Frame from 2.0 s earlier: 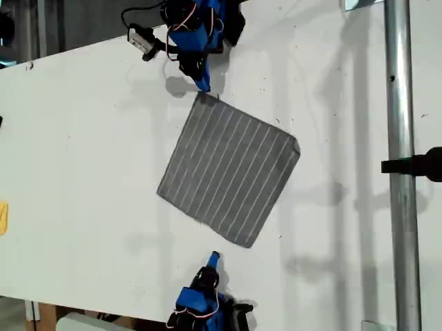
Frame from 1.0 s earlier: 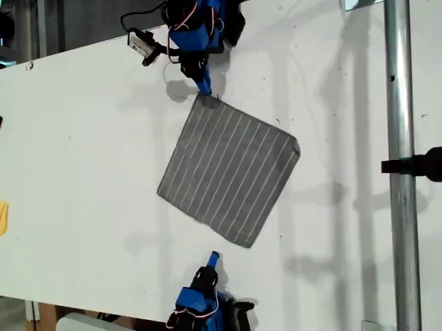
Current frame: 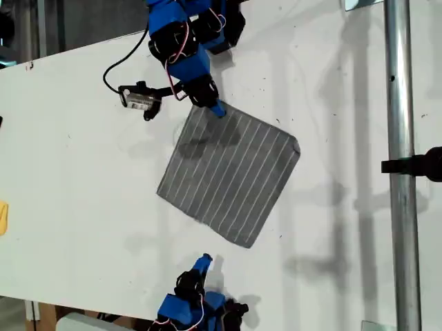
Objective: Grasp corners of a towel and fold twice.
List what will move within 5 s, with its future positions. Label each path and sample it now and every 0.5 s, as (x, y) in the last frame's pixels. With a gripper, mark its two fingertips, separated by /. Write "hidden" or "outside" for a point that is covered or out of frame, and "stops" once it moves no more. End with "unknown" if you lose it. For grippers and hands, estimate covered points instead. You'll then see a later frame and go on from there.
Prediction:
robot's left gripper: (209, 255)/(209, 255) (217, 255)/(217, 255) (222, 250)/(222, 250) (224, 249)/(224, 249) (224, 249)/(224, 249) (226, 243)/(231, 239) (226, 240)/(233, 232) (232, 236)/(242, 225) (241, 242)/(250, 230) (243, 237)/(243, 237) (236, 236)/(236, 236)
robot's right gripper: (219, 116)/(219, 116) (249, 133)/(249, 133) (262, 138)/(250, 123) (272, 137)/(260, 122) (277, 141)/(273, 136) (276, 141)/(276, 140) stops

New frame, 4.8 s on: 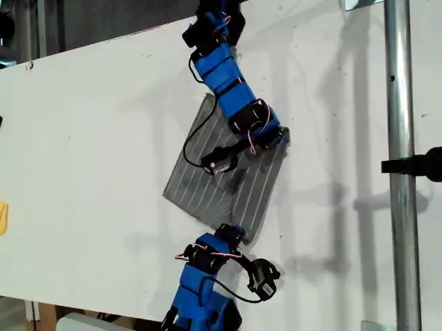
gray striped towel: (227, 171) (218, 162) (210, 153) (202, 153) stops
robot's left gripper: (239, 235)/(239, 235) (214, 229)/(215, 228) (179, 205)/(180, 205) (167, 205)/(167, 205) (179, 207)/(181, 204) (178, 218)/(184, 205) (175, 240)/(183, 225) (230, 271)/(230, 270) (237, 267)/(237, 267) (239, 268)/(239, 268) (238, 273)/(238, 273)
robot's right gripper: (276, 139)/(276, 139) (251, 121)/(251, 121) (217, 98)/(217, 98) (207, 109)/(207, 109) (222, 107)/(222, 106) (217, 101)/(211, 81) (207, 71)/(206, 38) (235, 65)/(241, 35) (223, 81)/(235, 52) (235, 95)/(245, 69) (229, 95)/(239, 69)

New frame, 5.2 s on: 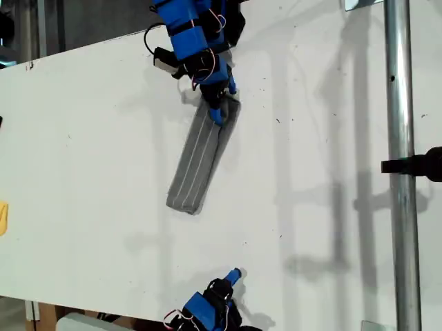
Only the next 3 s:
gray striped towel: (203, 153) (203, 153) (207, 153) (214, 152) (207, 170) (204, 177) (204, 177)
robot's left gripper: (238, 272)/(238, 272) (239, 272)/(239, 272) (239, 272)/(239, 272) (241, 269)/(241, 269) (241, 269)/(241, 269) (241, 265)/(241, 265) (234, 256)/(234, 256)
robot's right gripper: (228, 92)/(238, 66) (230, 102)/(239, 80) (229, 113)/(230, 112) (231, 103)/(231, 103) (207, 166)/(207, 163) (165, 181)/(167, 178) (200, 104)/(201, 103)

